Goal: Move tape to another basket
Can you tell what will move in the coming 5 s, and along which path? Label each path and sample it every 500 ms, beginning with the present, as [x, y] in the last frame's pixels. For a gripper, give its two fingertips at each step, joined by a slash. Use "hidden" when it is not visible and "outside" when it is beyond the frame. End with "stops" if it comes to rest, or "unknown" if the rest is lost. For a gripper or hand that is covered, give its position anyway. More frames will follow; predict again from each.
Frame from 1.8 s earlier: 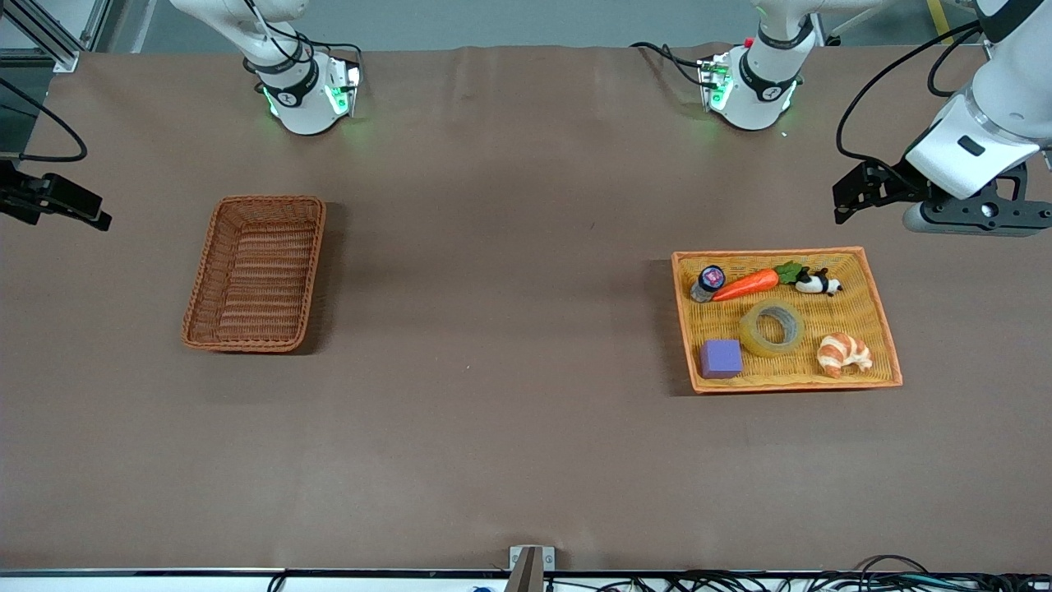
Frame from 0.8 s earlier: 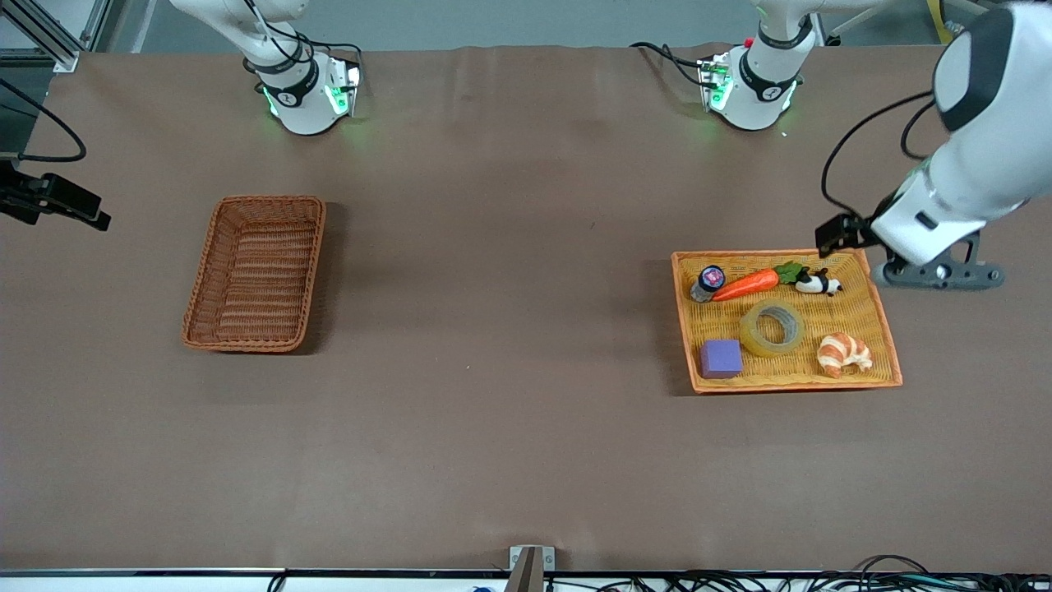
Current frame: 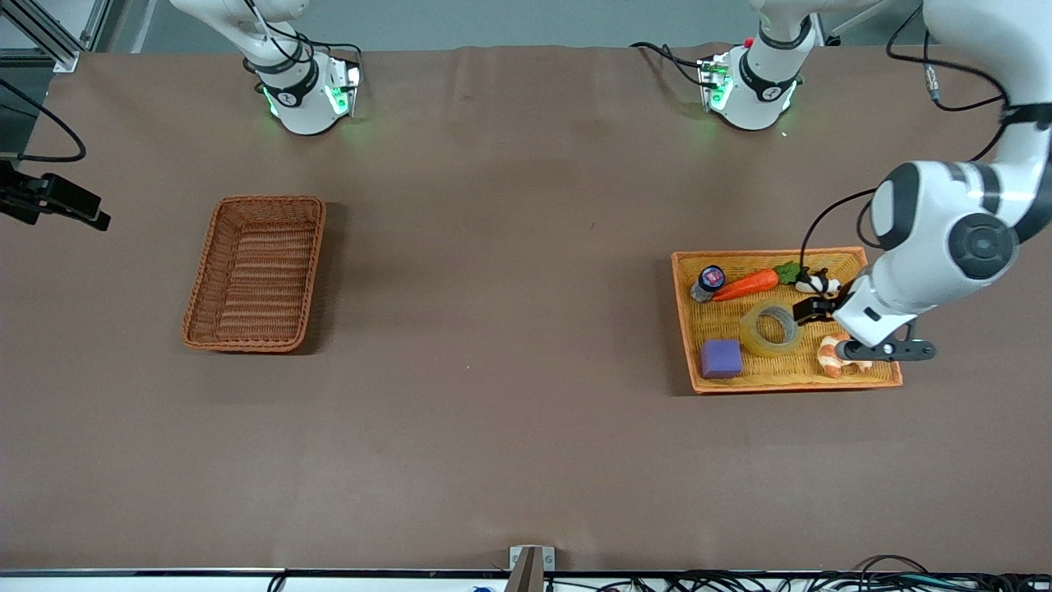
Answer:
yellowish tape roll: [771, 327] [770, 329] [770, 330] [764, 325] [686, 307] [569, 288] [500, 277] [453, 273] [456, 284] stops
robot's left gripper: [802, 321]/[853, 321] [772, 330]/[816, 329] [778, 334]/[799, 333] [800, 334]/[811, 334] [712, 316]/[723, 318] [565, 291]/[575, 293] [495, 274]/[505, 275] [460, 279]/[470, 281] [447, 291]/[478, 298] [494, 281]/[547, 285] [651, 276]/[713, 273]
robot's right gripper: [38, 218]/[104, 224] [38, 218]/[104, 224] [38, 218]/[104, 224] [38, 218]/[104, 224] [38, 218]/[104, 224] [38, 218]/[104, 224] [38, 218]/[104, 224] [38, 218]/[104, 224] [38, 218]/[104, 224] [74, 228]/[140, 228] [258, 278]/[315, 267]

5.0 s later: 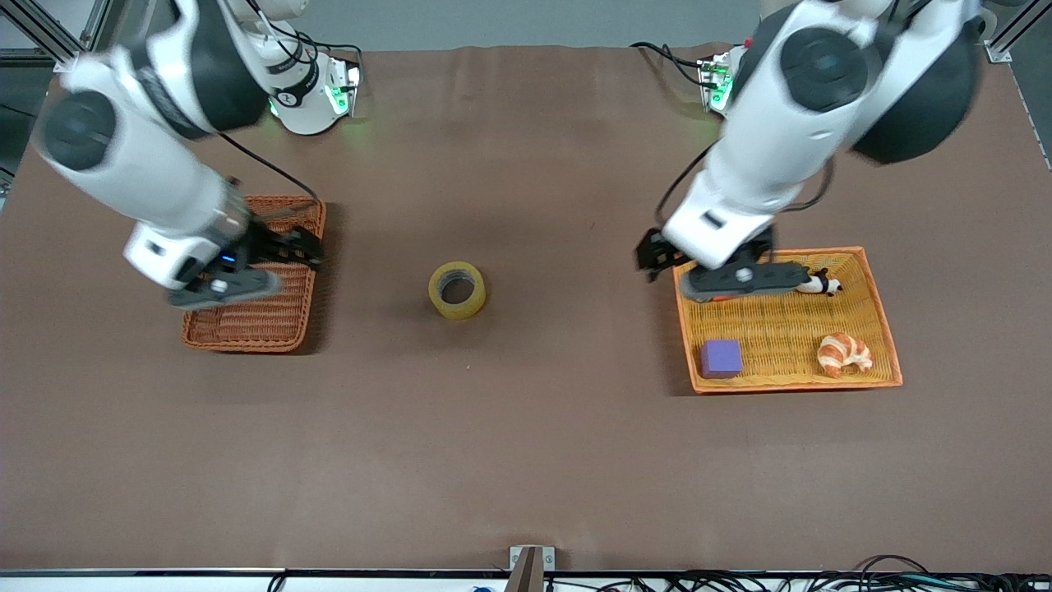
yellowish tape roll: [457, 289] [457, 289] [457, 289] [457, 289] [453, 292] [399, 294] [294, 289] [260, 279] [250, 275] [254, 275] [259, 275]
robot's left gripper: [649, 277]/[711, 274] [778, 240]/[847, 244] [802, 221]/[869, 225] [850, 231]/[916, 237] [857, 236]/[924, 241] [851, 235]/[918, 239] [857, 230]/[925, 234] [863, 216]/[932, 219] stops
robot's right gripper: [256, 277]/[313, 266] [390, 292]/[435, 283] [409, 297]/[450, 288] [420, 294]/[458, 285] [427, 297]/[441, 294] [393, 301]/[404, 301] [224, 290]/[236, 289] [212, 284]/[222, 283] [228, 276]/[238, 275] [200, 278]/[236, 276] [110, 287]/[167, 289]

